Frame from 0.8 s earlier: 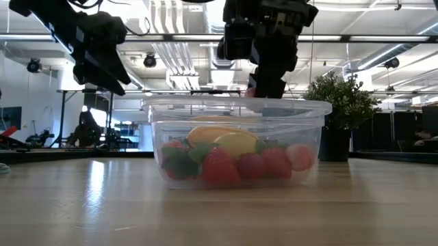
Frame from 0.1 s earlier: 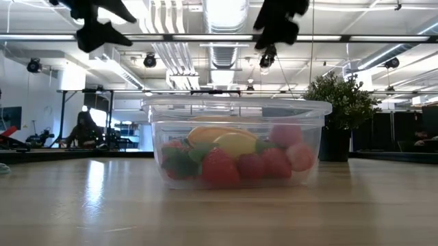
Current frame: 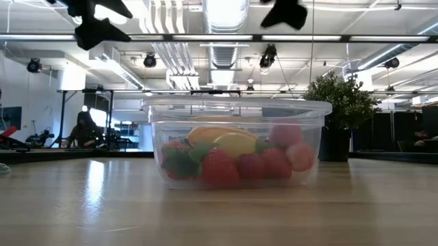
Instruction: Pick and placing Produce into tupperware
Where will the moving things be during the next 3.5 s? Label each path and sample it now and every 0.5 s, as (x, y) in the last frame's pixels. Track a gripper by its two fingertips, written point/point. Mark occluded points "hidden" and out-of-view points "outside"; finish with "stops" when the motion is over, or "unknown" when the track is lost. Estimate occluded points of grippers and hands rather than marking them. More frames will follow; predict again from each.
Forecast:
robot's left gripper: (132, 40)/(134, 20) (131, 28)/(128, 7) (111, 22)/(102, 0) (112, 39)/(107, 20) (111, 74)/(112, 61) (106, 101)/(109, 90) (106, 104)/(109, 95) (106, 108)/(109, 100)
robot's right gripper: (260, 12)/(261, 33) outside/(308, 10) outside/(329, 25) outside/(350, 18) (369, 25)/(352, 48) (362, 51)/(347, 73) stops

